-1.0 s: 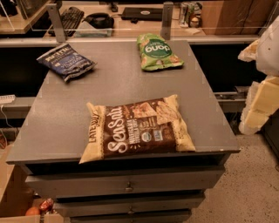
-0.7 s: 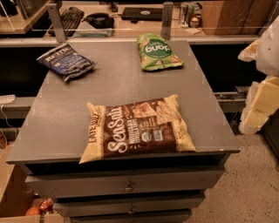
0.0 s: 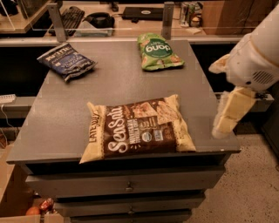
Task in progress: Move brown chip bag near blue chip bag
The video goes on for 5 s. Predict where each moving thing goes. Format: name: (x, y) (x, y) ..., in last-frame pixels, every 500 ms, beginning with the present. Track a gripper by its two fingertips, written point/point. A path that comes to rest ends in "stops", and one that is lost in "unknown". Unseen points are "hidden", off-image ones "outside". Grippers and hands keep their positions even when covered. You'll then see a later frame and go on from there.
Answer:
brown chip bag: (137, 128) (137, 128) (136, 129) (134, 130) (132, 130) (130, 127) (130, 127) (145, 108) (154, 88) (145, 79) (133, 56)
robot gripper: (218, 135)/(211, 69) (184, 141)/(175, 81) (167, 144)/(159, 93) (156, 144)/(150, 105) (152, 139)/(148, 109) (150, 133)/(148, 113) (150, 133)/(148, 112) (163, 110)/(162, 93) (172, 90)/(171, 73) (163, 81)/(162, 65) (149, 60)/(149, 47)

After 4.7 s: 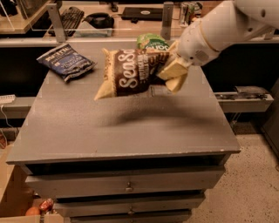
brown chip bag: (140, 72) (129, 48) (118, 37) (109, 34) (102, 37) (96, 41) (95, 44) (96, 46) stops
robot gripper: (159, 75)/(158, 60) (144, 52)/(144, 41) (131, 42)/(132, 32) (120, 39)/(122, 30) (112, 42)/(113, 33) (105, 46)/(107, 37) (102, 49)/(105, 39) (93, 57)/(105, 35) (90, 57)/(106, 32) (97, 51)/(112, 29) (116, 42)/(127, 23)

